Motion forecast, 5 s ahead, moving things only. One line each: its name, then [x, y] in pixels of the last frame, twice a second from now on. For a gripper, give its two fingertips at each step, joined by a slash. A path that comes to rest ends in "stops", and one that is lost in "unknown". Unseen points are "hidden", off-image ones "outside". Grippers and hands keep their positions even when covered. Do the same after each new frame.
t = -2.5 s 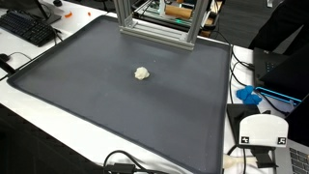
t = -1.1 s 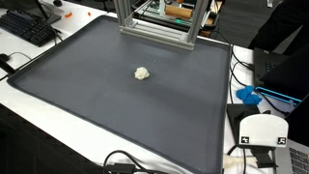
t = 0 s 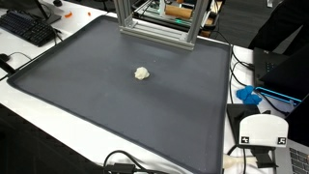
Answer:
wooden roller: [179, 9] [179, 9] [179, 9] [179, 9] [179, 9] [178, 7] [174, 4] [171, 6] [165, 26] [151, 43] [145, 51]
black gripper: outside outside outside outside outside outside outside outside outside [139, 13]/[162, 18] [136, 21]/[158, 27]

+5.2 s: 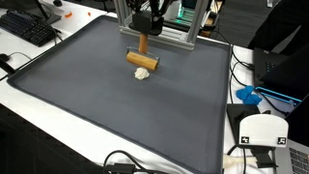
wooden roller: [143, 54] [143, 55] [143, 57] [143, 59] [143, 61] [142, 65] [141, 69] [142, 67] [144, 64] [145, 63] [146, 62]
black gripper: [134, 26]/[156, 31] [134, 28]/[155, 34] [134, 31]/[155, 36] [134, 34]/[155, 39] [134, 36]/[155, 41] [133, 39]/[154, 44] [132, 42]/[153, 48] [133, 41]/[154, 47] [136, 40]/[156, 45] stops

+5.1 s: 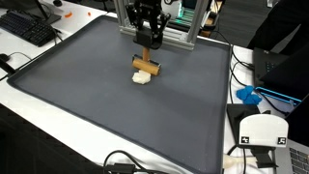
wooden roller: [146, 61] [146, 64] [148, 66] [151, 70] [155, 77] [156, 78] [152, 72] [152, 67] [151, 69] [144, 72] [141, 73]
black gripper: [138, 39]/[157, 44] [137, 41]/[157, 45] [138, 43]/[160, 45] [141, 47]/[163, 47] [145, 53]/[168, 52] [146, 54]/[169, 54] [143, 45]/[165, 49] [144, 41]/[163, 47] [145, 43]/[161, 51] [140, 46]/[155, 54] [138, 47]/[152, 56]

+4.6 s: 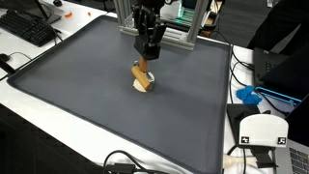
wooden roller: [142, 73] [141, 73] [147, 71] [153, 70] [153, 70] [145, 73] [140, 75] [139, 75] [143, 74] [150, 72] [156, 70]
black gripper: [139, 46]/[153, 54] [137, 47]/[151, 56] [143, 45]/[158, 54] [148, 44]/[163, 53] [148, 45]/[163, 54] [141, 46]/[155, 55] [136, 48]/[149, 57] [135, 48]/[148, 58] [139, 47]/[151, 56] [145, 46]/[159, 55] [151, 45]/[166, 54]

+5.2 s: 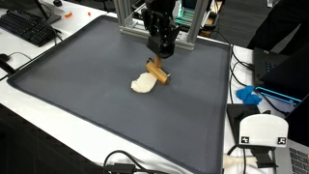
wooden roller: [158, 69] [158, 50] [159, 28] [164, 15] [169, 9] [173, 7] [176, 6] [178, 6] [179, 8] stops

